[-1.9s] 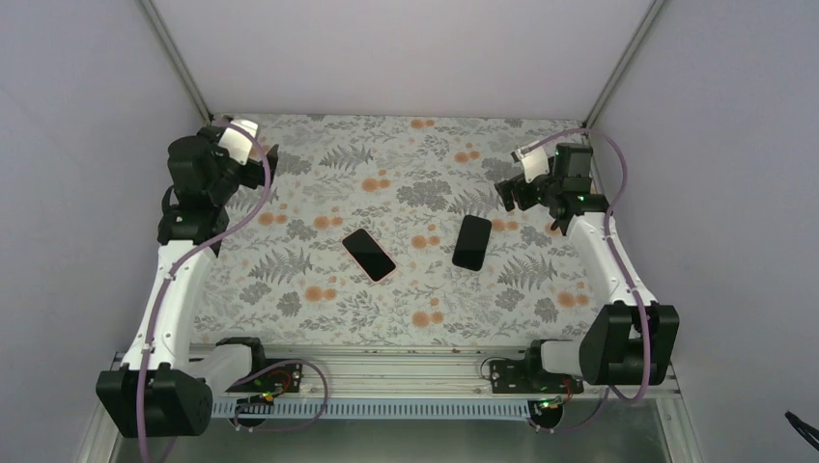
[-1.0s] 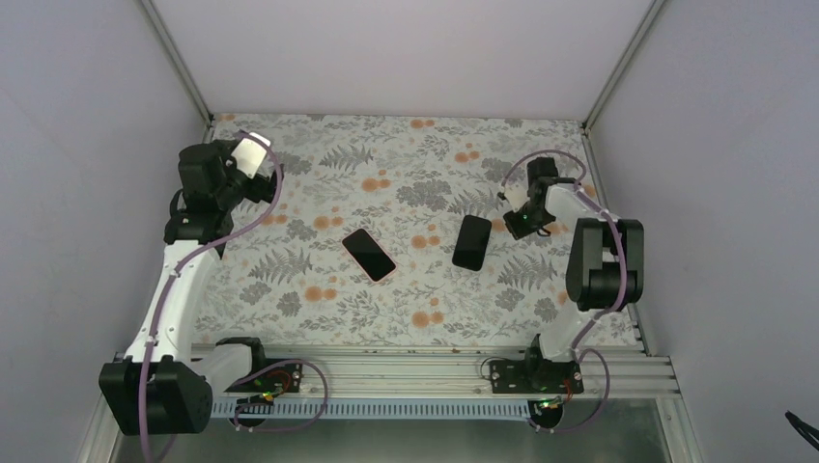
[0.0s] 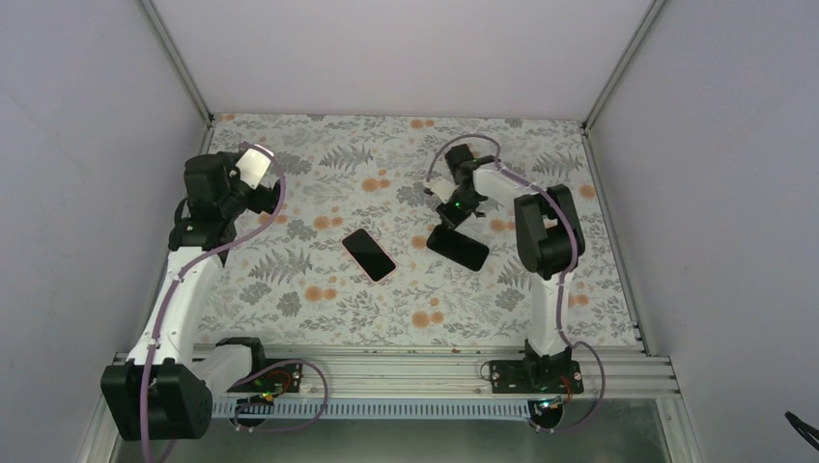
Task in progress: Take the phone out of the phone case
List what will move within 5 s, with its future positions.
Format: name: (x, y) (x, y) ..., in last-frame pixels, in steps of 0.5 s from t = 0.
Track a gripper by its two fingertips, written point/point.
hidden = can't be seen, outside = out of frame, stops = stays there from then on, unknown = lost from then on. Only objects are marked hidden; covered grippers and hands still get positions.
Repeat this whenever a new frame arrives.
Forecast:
dark phone with teal edge: (458, 247) (456, 251) (456, 251) (456, 251) (456, 251) (455, 251) (455, 251) (452, 246) (408, 208) (396, 209) (386, 212)
black phone case: (458, 247) (456, 251) (456, 251) (456, 251) (456, 251) (455, 251) (455, 251) (452, 246) (408, 208) (396, 209) (386, 212)
robot's left gripper: (241, 155)/(282, 178) (239, 156)/(281, 179) (244, 166)/(284, 188) (244, 168)/(284, 190) (245, 170)/(284, 192) (246, 172)/(285, 194) (259, 180)/(293, 205) (311, 173)/(330, 201) (342, 194)/(351, 201) (348, 198)/(356, 198) (354, 200)/(356, 200)
robot's right gripper: (445, 225)/(446, 224) (439, 234)/(456, 204) (449, 260)/(449, 225) (447, 261)/(450, 228) (451, 261)/(454, 230) (453, 269)/(457, 238) (455, 267)/(460, 239) (451, 259)/(457, 233) (407, 220)/(415, 190) (379, 223)/(386, 192) (370, 218)/(376, 187)

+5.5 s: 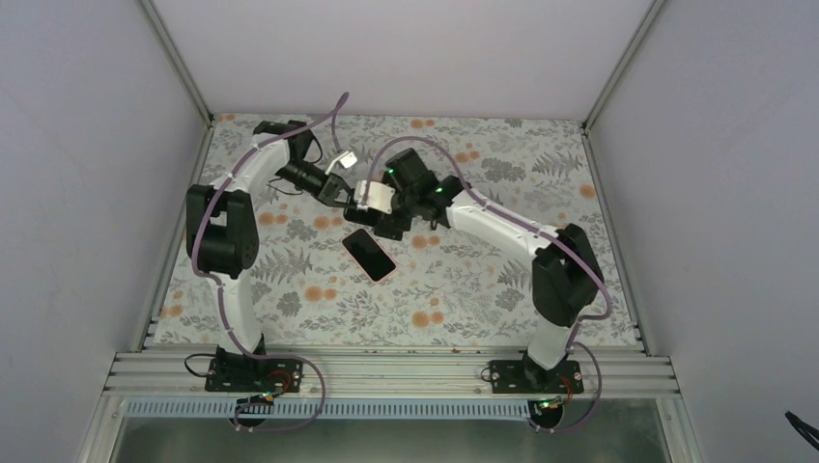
robot's right gripper: (375, 228)/(383, 188) (408, 212)/(419, 174) (414, 199)/(428, 164) (419, 215)/(425, 180) (418, 212)/(423, 178) (417, 212)/(423, 179) (419, 204)/(425, 172) (429, 223)/(432, 189) (424, 222)/(427, 189) stops

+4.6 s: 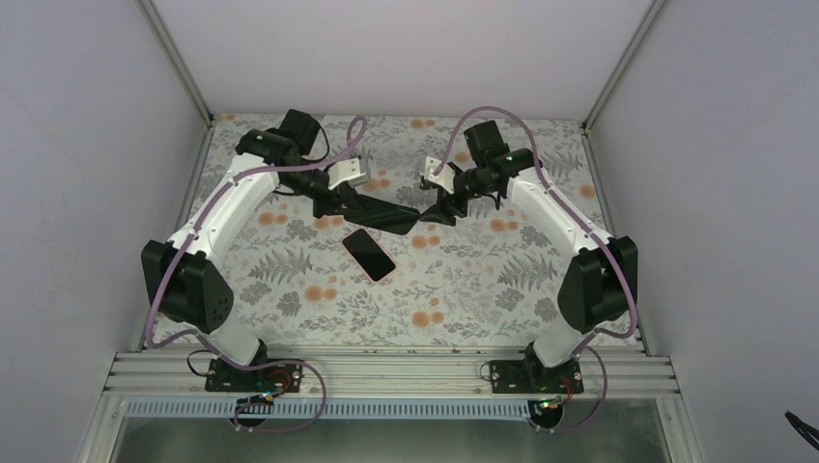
robot's right gripper: (419, 219)/(422, 188) (419, 220)/(422, 190) (419, 221)/(422, 191) (419, 221)/(421, 192) (419, 220)/(421, 191) (421, 226)/(422, 197) (420, 227)/(422, 198) (420, 222)/(422, 194) (418, 214)/(423, 187) (415, 213)/(421, 185) (392, 222)/(393, 193)

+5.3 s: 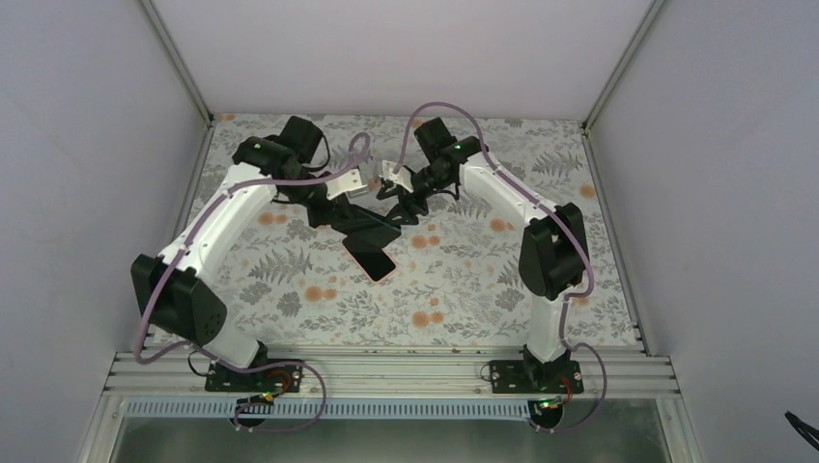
dark phone with teal edge: (366, 226) (354, 235) (341, 243) (339, 242) (343, 221) (367, 136) (382, 82) (387, 70) stops
black phone case: (366, 226) (354, 235) (341, 243) (339, 242) (343, 221) (367, 136) (382, 82) (387, 70) stops
robot's left gripper: (354, 216)/(355, 219) (343, 223)/(345, 227) (329, 233)/(331, 237) (328, 231)/(330, 236) (326, 142)/(347, 190) (304, 99)/(339, 146) (351, 99)/(384, 137) (365, 94)/(398, 129) (367, 91)/(400, 123) (359, 80)/(396, 109) (363, 84)/(399, 114)
robot's right gripper: (381, 226)/(378, 200) (369, 239)/(361, 219) (354, 250)/(348, 236) (352, 247)/(352, 245) (358, 237)/(357, 235) (384, 148)/(384, 147) (393, 82)/(395, 81) (396, 87)/(398, 87) (396, 91)/(397, 91) stops

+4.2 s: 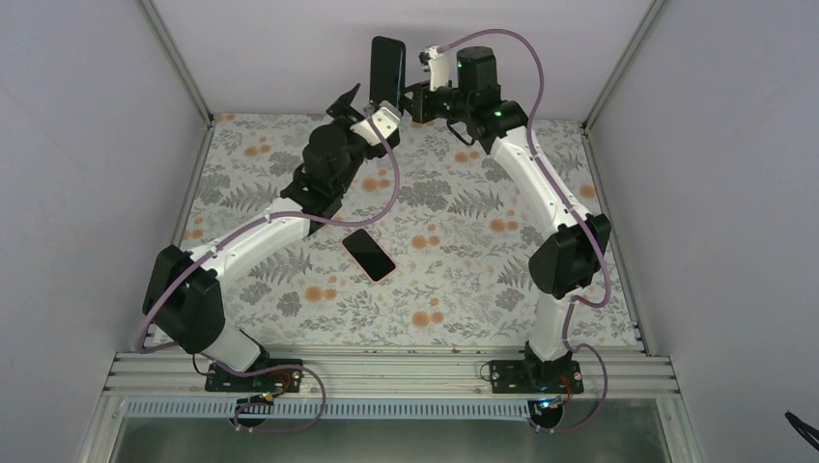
black phone case: (386, 75) (386, 75) (386, 75) (386, 75) (386, 77) (387, 77) (388, 70) (388, 64) (392, 62) (397, 64) (402, 68)
robot's left gripper: (360, 86)/(396, 116) (362, 82)/(398, 111) (367, 88)/(402, 118) (366, 95)/(402, 125) (365, 92)/(402, 123) (360, 91)/(398, 120) (356, 94)/(387, 111) (360, 87)/(385, 98) (365, 86)/(385, 90) (378, 86)/(386, 88) (386, 92)/(389, 93)

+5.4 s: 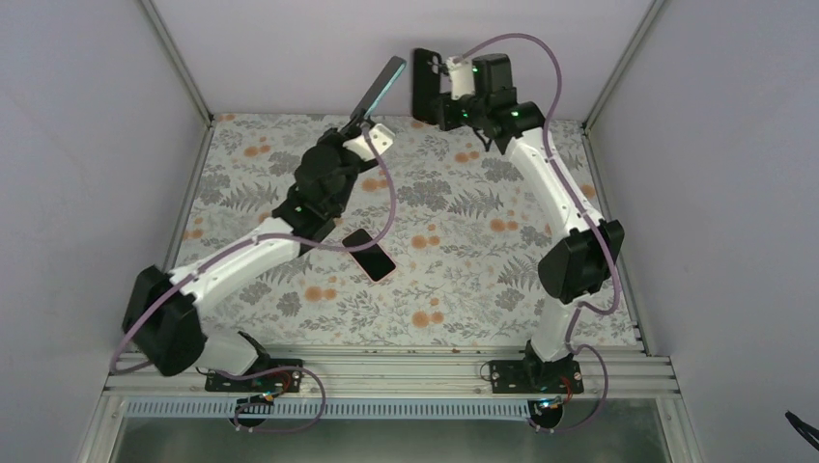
dark phone with teal edge: (377, 91) (342, 165) (311, 200) (315, 208) stops
black phone case: (426, 86) (441, 149) (449, 205) (469, 204) stops
phone in pink case: (369, 255) (369, 255) (369, 255) (369, 255) (369, 255) (369, 255) (369, 255) (370, 256) (375, 259) (396, 252) (403, 243)
robot's left gripper: (364, 111)/(367, 114) (330, 175)/(332, 178) (305, 208)/(305, 210) (305, 211)/(308, 235) (319, 185)/(332, 224) (265, 143)/(298, 175) (263, 161)/(297, 189) (264, 165)/(299, 192) (266, 172)/(300, 199) (282, 180)/(313, 207) (327, 206)/(344, 231)
robot's right gripper: (434, 104)/(436, 104) (451, 163)/(453, 162) (460, 216)/(462, 215) (485, 207)/(493, 205) (472, 194)/(505, 175) (375, 261)/(395, 233) (364, 272)/(385, 245) (364, 279)/(384, 250) (375, 279)/(387, 251) (406, 268)/(413, 238) (407, 251)/(416, 221)

